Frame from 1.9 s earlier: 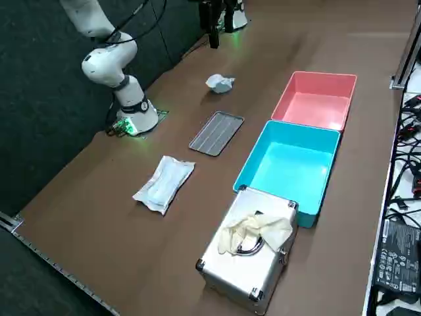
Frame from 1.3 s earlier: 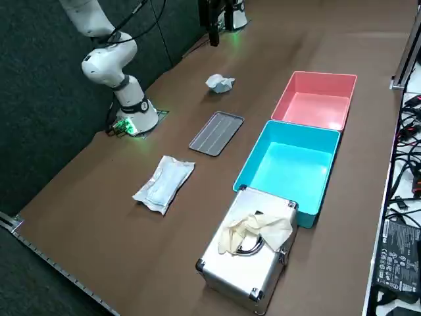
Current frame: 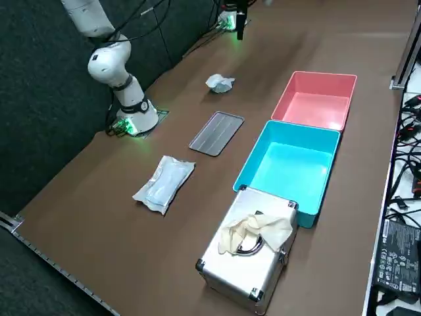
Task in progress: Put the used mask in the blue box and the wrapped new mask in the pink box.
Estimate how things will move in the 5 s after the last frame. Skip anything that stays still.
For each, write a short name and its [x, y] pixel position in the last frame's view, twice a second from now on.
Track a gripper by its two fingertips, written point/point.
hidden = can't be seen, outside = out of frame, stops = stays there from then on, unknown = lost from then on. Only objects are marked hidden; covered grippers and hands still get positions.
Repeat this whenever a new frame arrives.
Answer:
crumpled blue face mask: [220, 84] [220, 84] [220, 84] [220, 84] [220, 84] [220, 84] [220, 84] [220, 84] [224, 79] [232, 77] [244, 76]
black two-finger gripper: [239, 39]/[242, 28] [235, 56]/[237, 47] [231, 70]/[234, 63] [229, 80]/[233, 72] [227, 86]/[231, 78] [225, 89]/[228, 82] [222, 91]/[226, 85] [219, 93]/[223, 88] [223, 86]/[226, 82] [230, 81]/[232, 78] [239, 81]/[241, 77]

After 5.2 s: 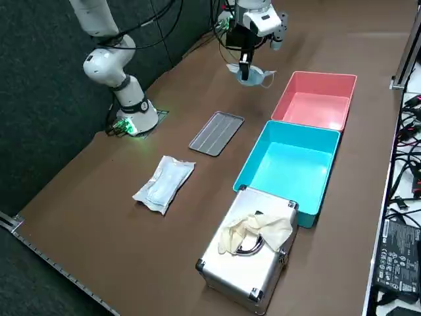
crumpled blue face mask: [250, 75] [267, 106] [284, 136] [289, 154] [287, 166] stops
black two-finger gripper: [244, 80]/[246, 77] [261, 112]/[263, 108] [277, 144]/[279, 140] [281, 161]/[286, 152] [279, 170]/[288, 156] [257, 142]/[271, 127] [236, 123]/[252, 111] [220, 121]/[235, 115] [206, 123]/[220, 123] [195, 134]/[208, 135] [184, 145]/[196, 148]

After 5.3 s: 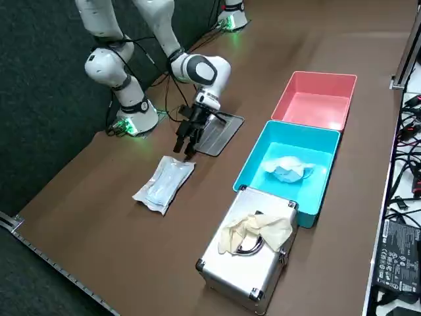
plastic-wrapped face mask: [164, 184] [164, 185] [164, 185] [162, 187] [160, 189] [159, 190] [159, 191] [163, 180] [169, 167] [182, 135] [198, 98]
black two-finger gripper: [176, 152]/[188, 156] [174, 156]/[186, 159] [172, 161]/[184, 162] [171, 164]/[180, 165] [171, 167]/[176, 168] [171, 169]/[174, 169] [171, 168]/[174, 169] [170, 154]/[173, 155] [170, 138]/[173, 139] [178, 104]/[181, 104] [188, 65]/[192, 65]

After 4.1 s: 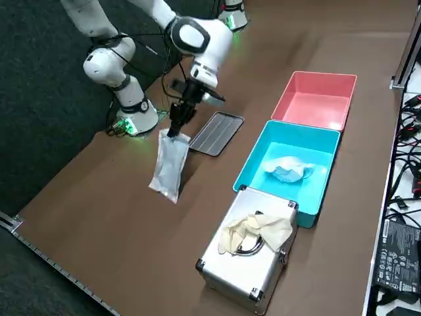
plastic-wrapped face mask: [170, 165] [185, 128] [200, 92] [221, 70] [252, 77] [283, 85] [299, 91] [299, 97] [301, 104] [307, 113] [307, 113]
black two-finger gripper: [170, 136]/[173, 136] [180, 97]/[183, 98] [189, 59]/[193, 59] [207, 37]/[211, 36] [241, 47]/[245, 46] [275, 56]/[278, 56] [289, 66]/[295, 66] [285, 77]/[297, 76] [284, 77]/[301, 75] [287, 60]/[307, 55] [275, 54]/[291, 45]

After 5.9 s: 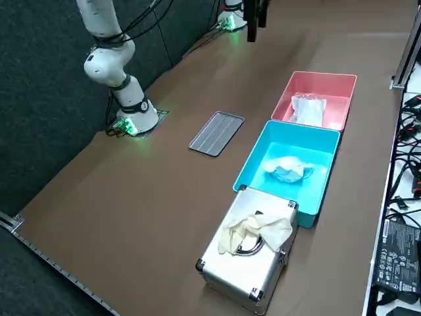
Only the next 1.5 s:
black two-finger gripper: [251, 41]/[262, 27] [239, 41]/[250, 26] [226, 41]/[238, 26] [216, 40]/[228, 25]

